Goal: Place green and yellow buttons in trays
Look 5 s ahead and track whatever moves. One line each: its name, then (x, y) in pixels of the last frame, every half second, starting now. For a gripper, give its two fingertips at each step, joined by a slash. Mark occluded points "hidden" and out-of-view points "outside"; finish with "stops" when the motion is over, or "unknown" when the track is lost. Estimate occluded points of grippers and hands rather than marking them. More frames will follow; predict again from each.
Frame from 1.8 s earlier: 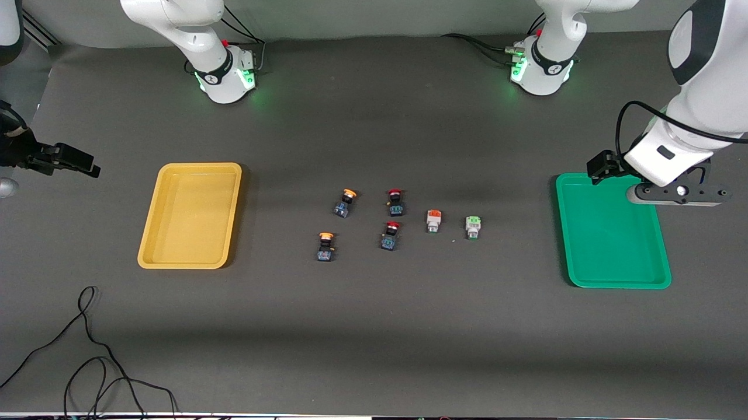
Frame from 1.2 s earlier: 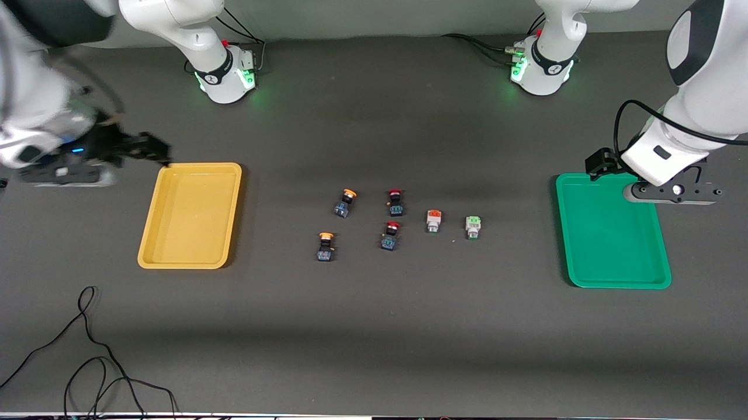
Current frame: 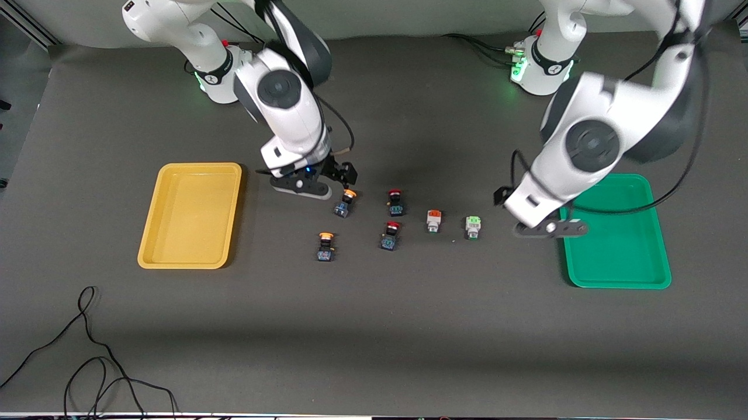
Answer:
yellow-capped black button: (345, 203) hidden (345, 203) (344, 194) (292, 195) (202, 206) (154, 212) (168, 215) (175, 220) stops
green-topped white button: (472, 226) hidden hidden hidden hidden (576, 206) (683, 228) (645, 230) (632, 232) stops
robot's left gripper: (508, 203)/(548, 202) (469, 225)/(502, 224) (459, 224)/(489, 223) (464, 227)/(479, 226) (487, 220)/(501, 218) (578, 202)/(596, 201) (670, 221)/(688, 222) (632, 227)/(647, 228) (621, 232)/(635, 231) (622, 227)/(655, 227) (625, 204)/(667, 202)
robot's right gripper: (310, 179)/(344, 186) (325, 199)/(354, 205) (328, 209)/(348, 214) (337, 211)/(347, 213) (305, 195)/(318, 198) (175, 217)/(189, 216) (150, 223)/(162, 221) (165, 224)/(176, 223) (166, 234)/(183, 230) (142, 246)/(175, 239) (224, 246)/(259, 244)

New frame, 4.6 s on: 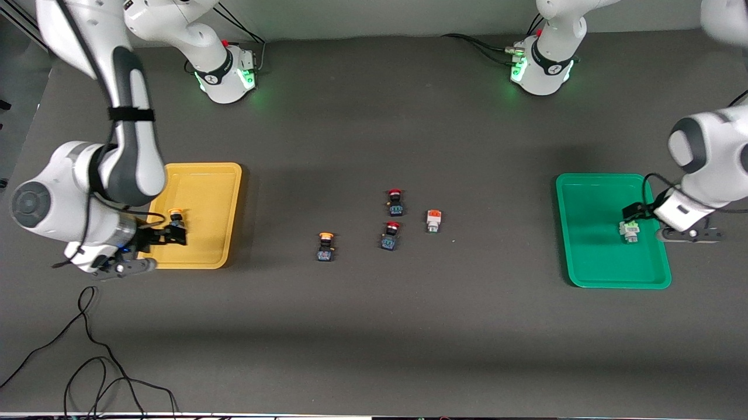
yellow-capped black button: (325, 246) (325, 246) hidden hidden hidden hidden (282, 218) (203, 215) (198, 213) (204, 214) (211, 216)
orange-topped white button: (434, 220) (434, 220) (434, 220) (434, 220) hidden hidden hidden hidden (509, 199) (550, 210) (591, 222)
robot's left gripper: (628, 220)/(664, 220) (606, 205)/(647, 202) (504, 210)/(540, 202) (450, 214)/(482, 209) (429, 221)/(459, 218) (422, 220)/(450, 218) (426, 220)/(439, 220) (453, 212)/(468, 210) (535, 200)/(553, 199) (624, 217)/(643, 219) (597, 227)/(612, 230)
robot's right gripper: (150, 248)/(184, 242) (251, 240)/(286, 239) (301, 236)/(335, 238) (306, 255)/(337, 257) (312, 257)/(333, 259) (315, 254)/(329, 255) (276, 231)/(291, 231) (183, 227)/(197, 224) (198, 223)/(210, 220) (199, 230)/(221, 225) (175, 234)/(206, 226)

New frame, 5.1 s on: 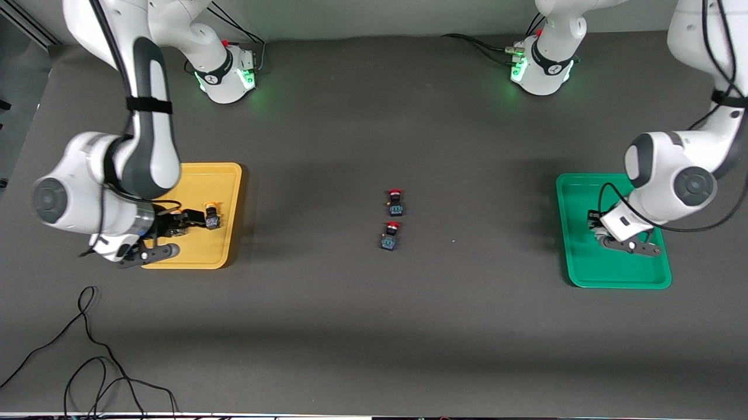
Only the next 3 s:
robot's left gripper: (594, 227)/(609, 230) (585, 225)/(602, 228) (613, 208)/(651, 213) (660, 169)/(710, 174) (644, 170)/(695, 179) (628, 167)/(679, 177) (614, 171)/(665, 181)
robot's right gripper: (172, 233)/(203, 225) (126, 215)/(163, 204) (93, 195)/(136, 188) (64, 180)/(107, 176) (53, 174)/(96, 172) stops

